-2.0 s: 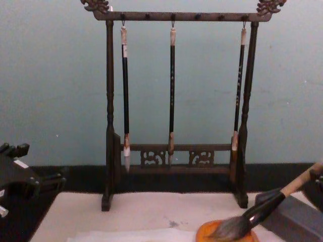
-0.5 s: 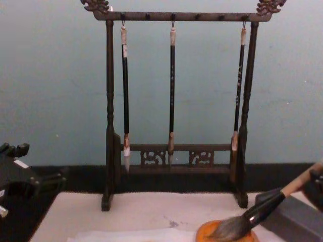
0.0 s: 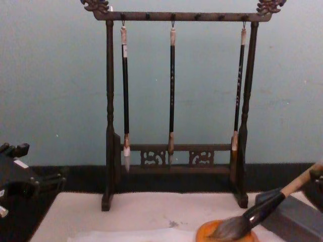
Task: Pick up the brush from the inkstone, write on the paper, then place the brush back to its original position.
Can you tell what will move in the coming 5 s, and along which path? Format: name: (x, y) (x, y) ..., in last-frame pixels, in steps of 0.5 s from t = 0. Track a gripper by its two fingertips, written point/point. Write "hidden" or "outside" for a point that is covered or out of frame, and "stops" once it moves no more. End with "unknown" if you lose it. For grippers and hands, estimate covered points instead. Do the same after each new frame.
right gripper: (312, 175)/(322, 154) (312, 175)/(322, 154) (312, 174)/(322, 154) (315, 164)/(322, 152) (311, 154)/(322, 156) (300, 152)/(322, 164) (294, 154)/(319, 168) (293, 155)/(317, 170) (292, 156)/(315, 172) (291, 157)/(314, 174) (293, 161)/(313, 175)

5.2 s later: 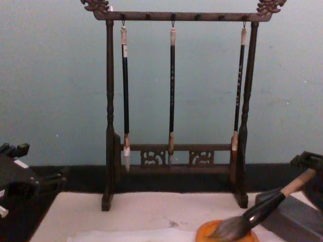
large calligraphy brush with wooden handle: (266, 206) (266, 207) (267, 207) (268, 193) (267, 171) (278, 164) (292, 169) (290, 177) (275, 186) (252, 200) (242, 214)
right gripper: (293, 162)/(313, 175) (305, 169)/(311, 172) (304, 168)/(310, 172) (299, 148)/(306, 152) (295, 119)/(303, 123) (294, 101)/(303, 103) (297, 98)/(306, 99) (290, 107)/(298, 105) (268, 121)/(277, 115) (241, 134)/(249, 128) (228, 150)/(236, 143)

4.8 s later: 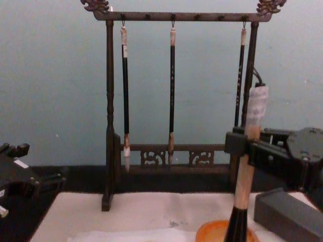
large calligraphy brush with wooden handle: (241, 208) (243, 223) (265, 223) (289, 219) (301, 199) (285, 158) (274, 132) (272, 153) (270, 174) (267, 184) (268, 193)
right gripper: (228, 142)/(236, 135) (228, 163)/(236, 155) (252, 164)/(259, 156) (277, 160)/(284, 151) (292, 138)/(300, 131) (294, 84)/(303, 82) (300, 63)/(309, 66) (303, 95)/(310, 98) (305, 127)/(312, 130) (300, 140)/(307, 144) (300, 149)/(308, 153)

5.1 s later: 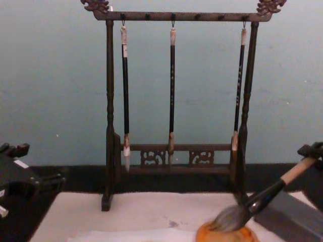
large calligraphy brush with wooden handle: (268, 194) (268, 199) (268, 203) (268, 203) (268, 206) stops
right gripper: (301, 151)/(308, 154) (301, 156)/(308, 160) (301, 161)/(309, 165) (302, 162)/(310, 166) (299, 156)/(316, 170) (296, 149)/(319, 169) (297, 148)/(321, 167) (309, 152)/(322, 165) (309, 160)/(322, 157) (304, 168)/(322, 156) (298, 178)/(322, 159)

